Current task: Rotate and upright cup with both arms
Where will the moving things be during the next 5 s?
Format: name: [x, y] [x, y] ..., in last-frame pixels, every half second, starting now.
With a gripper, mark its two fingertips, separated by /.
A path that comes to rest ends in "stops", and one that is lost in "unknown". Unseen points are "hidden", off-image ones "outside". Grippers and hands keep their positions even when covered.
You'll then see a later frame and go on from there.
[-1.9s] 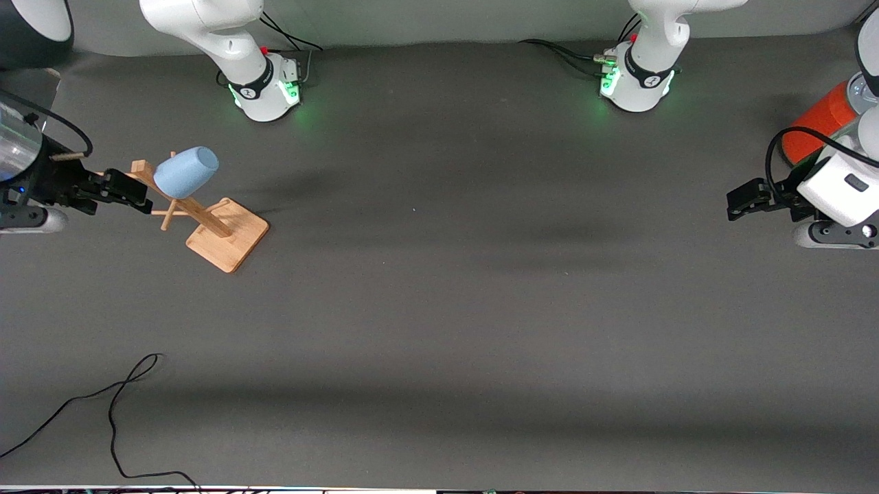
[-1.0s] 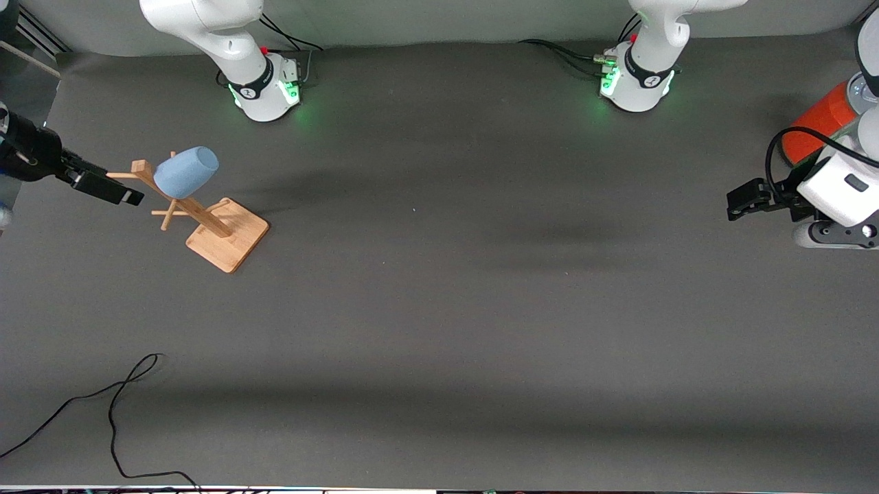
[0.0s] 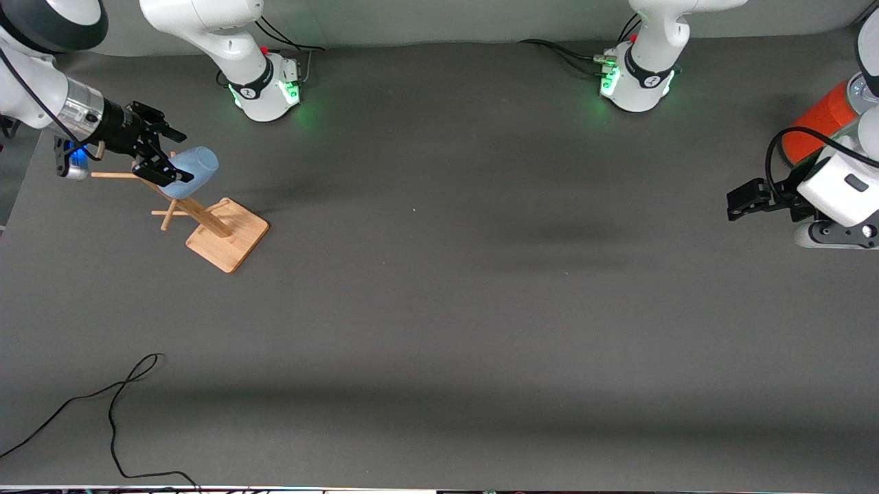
light blue cup: [187, 172] [187, 172] [187, 172] [197, 165] [210, 156] [287, 162] [381, 183] [414, 205] [423, 209] [431, 213] [437, 215]
robot's left gripper: [732, 215]/[791, 216] [732, 215]/[791, 216] [732, 215]/[791, 216] [732, 215]/[791, 216] [732, 215]/[791, 216] [732, 215]/[791, 216] [732, 216]/[790, 217] [732, 216]/[790, 217] [732, 216]/[790, 217] [732, 216]/[790, 217] [712, 213]/[769, 212]
robot's right gripper: [184, 141]/[191, 178] [189, 150]/[195, 186] [190, 159]/[195, 191] [190, 158]/[195, 188] [196, 145]/[198, 177] [291, 139]/[291, 171] [385, 173]/[391, 201] [428, 194]/[434, 219] [442, 192]/[450, 222] [430, 161]/[445, 194] [350, 195]/[375, 229]

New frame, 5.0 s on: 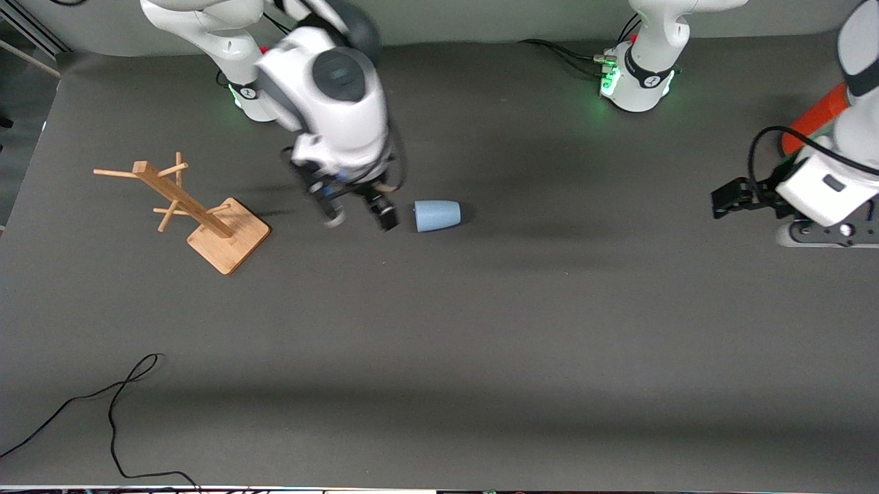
light blue cup: [437, 215] [437, 215] [437, 215] [437, 215] [437, 215] [437, 215] [439, 215] [441, 215] [437, 220] [438, 220] [464, 206]
robot's left gripper: [717, 213]/[775, 214] [607, 189]/[661, 181] [472, 183]/[520, 167] [410, 199]/[447, 181] [411, 211]/[443, 195] [415, 214]/[444, 198] [425, 219]/[454, 202] [438, 212]/[448, 206] [442, 209]/[443, 208] [450, 211]/[452, 210] [485, 194]/[487, 193]
robot's right gripper: [360, 190]/[384, 224] [211, 227]/[243, 257] [105, 228]/[143, 248] [90, 234]/[132, 245] [95, 235]/[137, 245] [97, 235]/[140, 245] [99, 235]/[141, 246] [98, 238]/[140, 248] [97, 240]/[139, 250] stops

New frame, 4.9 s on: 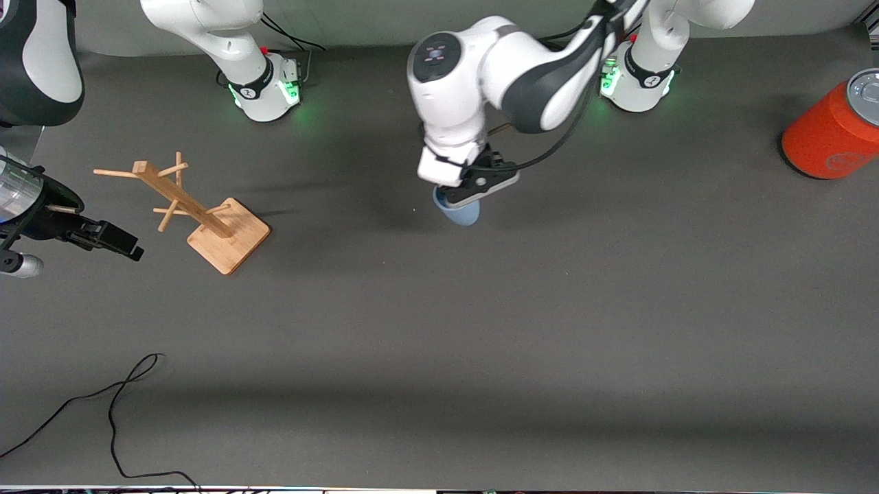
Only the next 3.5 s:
light blue cup: [457, 204] [483, 211] [479, 216] [475, 220] stops
robot's left gripper: [474, 196]/[476, 195] [496, 208]/[498, 208] [485, 221]/[486, 221] [472, 223]/[495, 219] [480, 185]/[522, 177] [588, 167]/[639, 160] [721, 175]/[777, 175] [737, 179]/[796, 182]
robot's right gripper: [96, 246]/[139, 256] [103, 247]/[147, 255] [109, 249]/[154, 256] stops

